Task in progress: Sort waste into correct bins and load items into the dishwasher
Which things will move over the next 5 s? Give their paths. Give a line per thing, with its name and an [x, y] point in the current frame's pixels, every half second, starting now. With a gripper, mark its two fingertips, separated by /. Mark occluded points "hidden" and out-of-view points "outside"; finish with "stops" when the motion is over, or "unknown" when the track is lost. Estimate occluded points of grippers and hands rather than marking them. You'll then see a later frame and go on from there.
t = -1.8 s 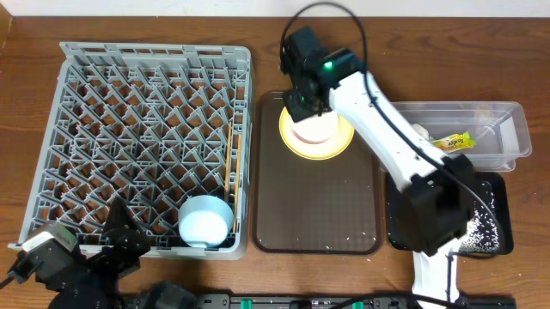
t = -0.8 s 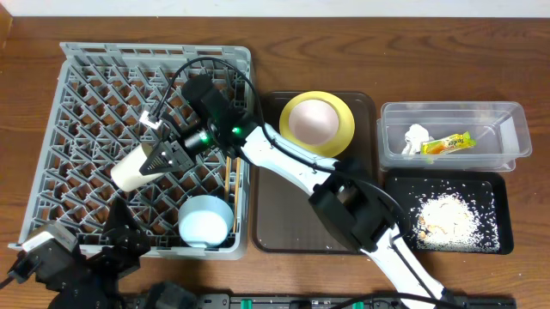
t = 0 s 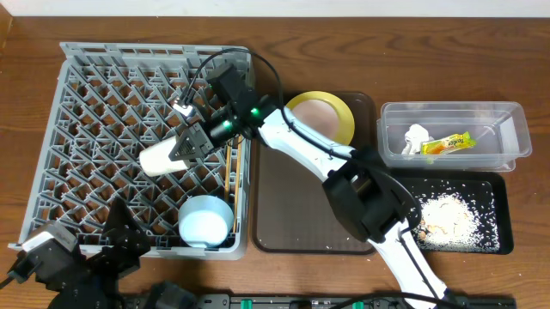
white cup: [163, 157] [182, 157] [192, 158] stops
robot's right gripper: [170, 158]/[174, 157] [192, 154]/[200, 154] [266, 116]/[284, 114] [292, 128]/[311, 123] [302, 137]/[308, 135] [294, 129]/[309, 125] [279, 146]/[295, 139] [317, 126]/[333, 123] [278, 144]/[295, 138] [292, 151]/[306, 145] [283, 140]/[298, 134]

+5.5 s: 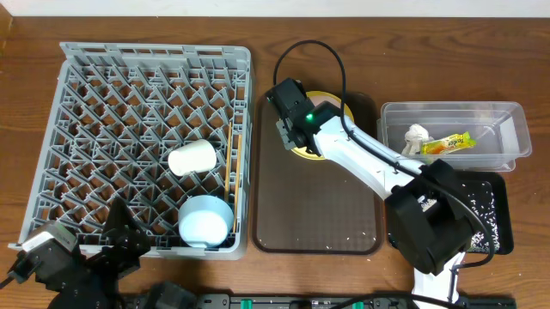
pink bowl: [320, 118] [319, 118] [318, 118] [315, 117] [253, 72] [212, 76] [186, 103] [177, 112] [173, 114] [169, 116] [169, 116]
robot's right gripper: [294, 129]/[308, 124] [301, 130]/[301, 130] [293, 126]/[310, 120] [305, 143]/[305, 143] [232, 65]/[232, 65] [192, 88]/[192, 88] [176, 106]/[176, 106] [174, 109]/[175, 109] [197, 99]/[199, 100] [240, 69]/[257, 71] [186, 93]/[213, 64]

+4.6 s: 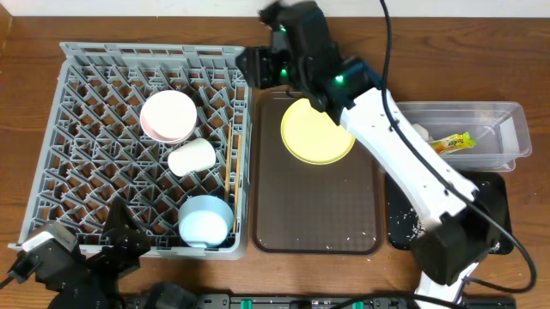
pink bowl: [168, 117] [169, 116] [171, 114] [172, 103] [159, 79] [168, 88] [186, 70] [200, 68] [201, 68] [203, 67] [210, 64]
robot's right gripper: [234, 61]/[260, 55] [170, 120]/[191, 88] [156, 144]/[163, 129] [165, 137]/[165, 137] [162, 68]/[162, 68] [172, 88]/[172, 88] [183, 94]/[183, 94] [201, 84]/[201, 84] [211, 43]/[240, 36] [184, 93]/[199, 66] [203, 93]/[203, 93]

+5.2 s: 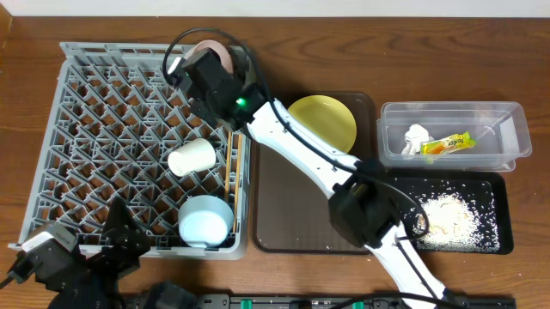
pink bowl: [208, 64] [184, 83] [190, 96] [208, 112] [218, 116] stops
yellow plate: [318, 130] [318, 130] [318, 130] [318, 130] [318, 130] [318, 130] [315, 124] [299, 97] [283, 69] [287, 92] [298, 127]
robot's right gripper: [199, 92]/[199, 92] [154, 91]/[154, 91] [192, 106]/[192, 106] [234, 99]/[241, 105] [292, 104]/[316, 105] [334, 111]/[363, 108] [345, 132]/[360, 131] [345, 125]/[345, 125] [343, 64]/[343, 64] [313, 75]/[313, 75] [340, 108]/[340, 108]

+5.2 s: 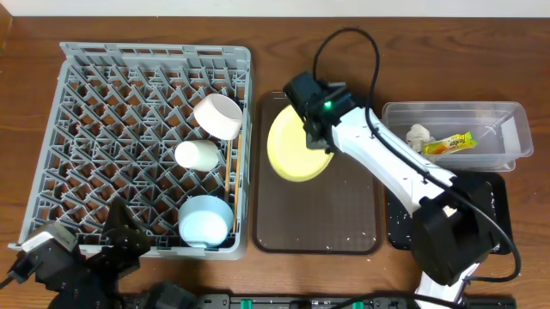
yellow plate: [302, 142] [301, 157] [301, 157] [301, 157] [301, 157] [302, 158] [311, 161] [319, 163] [327, 166] [331, 168] [317, 151]
robot's left gripper: [69, 225]/[117, 199] [69, 225]/[117, 199] [70, 221]/[118, 195] [125, 202]/[165, 189] [272, 173]/[310, 164] [285, 173]/[317, 172] [267, 157]/[287, 154] [266, 176]/[277, 175] [286, 183]/[299, 183] [290, 172]/[297, 171] [280, 158]/[281, 158]
robot's right gripper: [337, 134]/[337, 134] [321, 147]/[355, 140] [360, 87]/[411, 83] [373, 82]/[426, 79] stops

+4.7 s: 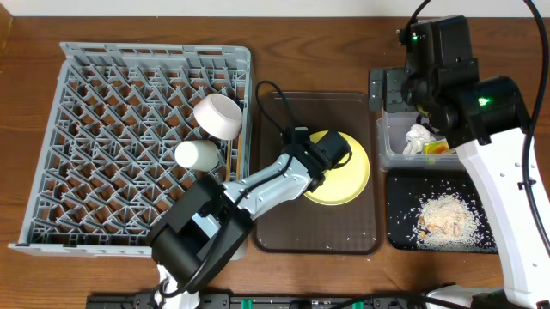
yellow plate: [333, 168] [306, 140] [251, 93] [182, 66] [151, 55] [169, 58] hidden [185, 76] stops
robot's left gripper: [293, 169]/[294, 169] [271, 136]/[272, 136] [224, 94]/[225, 94] [147, 58]/[148, 57] [132, 35]/[134, 35] [150, 40]/[153, 41] [125, 34]/[160, 44] [145, 76]/[191, 75] [155, 82]/[204, 78] stops
robot's right gripper: [374, 83]/[427, 80] [374, 83]/[427, 80] [374, 83]/[427, 80] [374, 83]/[427, 80] [374, 83]/[427, 80] [374, 83]/[427, 80] [374, 83]/[427, 80] [374, 83]/[427, 80] [374, 83]/[427, 80] [374, 83]/[427, 80] [440, 93]/[514, 87]

